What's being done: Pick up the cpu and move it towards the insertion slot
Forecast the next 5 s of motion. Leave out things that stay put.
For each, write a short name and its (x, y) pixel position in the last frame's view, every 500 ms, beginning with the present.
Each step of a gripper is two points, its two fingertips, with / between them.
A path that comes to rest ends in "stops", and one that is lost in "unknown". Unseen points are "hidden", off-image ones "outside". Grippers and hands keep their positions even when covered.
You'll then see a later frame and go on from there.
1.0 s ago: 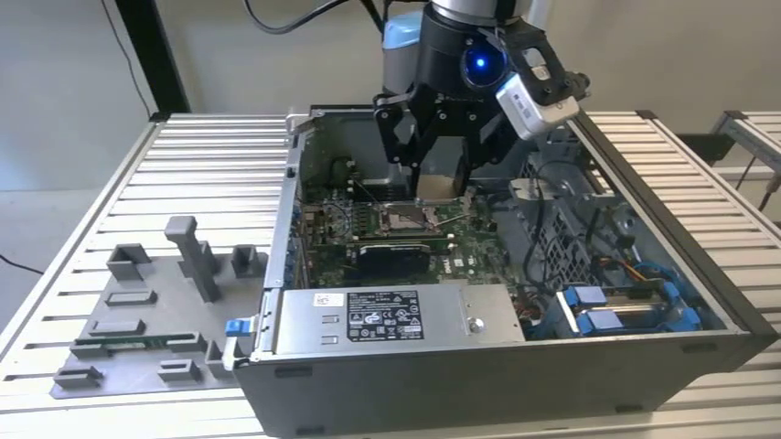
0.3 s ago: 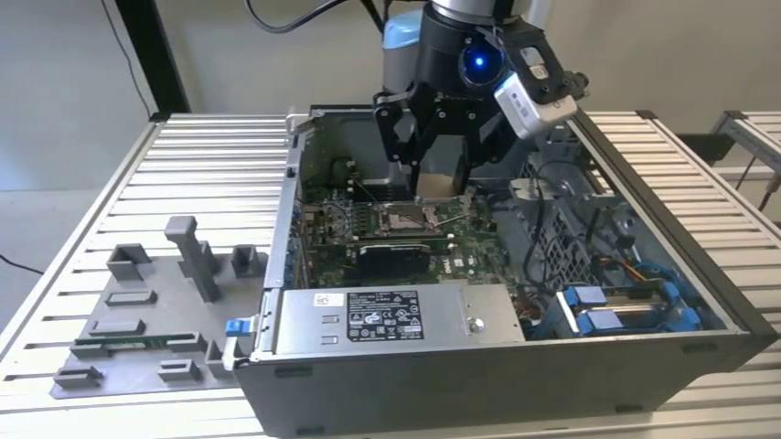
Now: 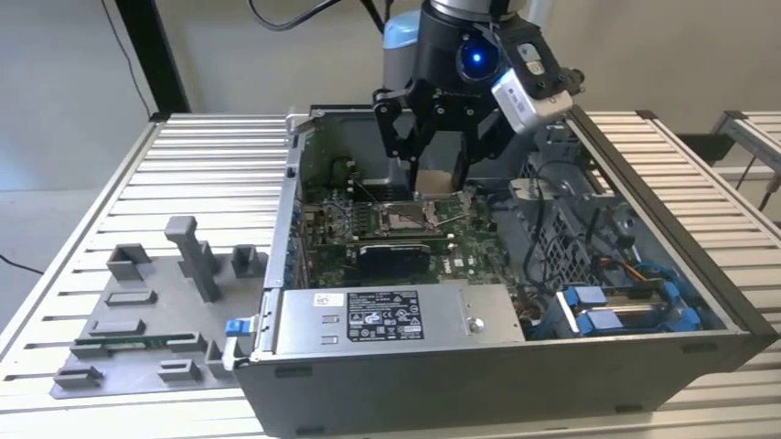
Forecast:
square CPU chip: (434, 183) (428, 173) (422, 163) (416, 155) (413, 149) (412, 145) (412, 144) (414, 142) (415, 139) stops
gripper: (431, 190)/(431, 190) (427, 180)/(427, 180) (420, 170)/(420, 170) (415, 160)/(415, 160) (409, 152)/(409, 152) (408, 148)/(408, 148) (409, 148)/(409, 148) (411, 145)/(411, 145) (412, 142)/(412, 142) (416, 141)/(416, 141) (417, 138)/(417, 138)

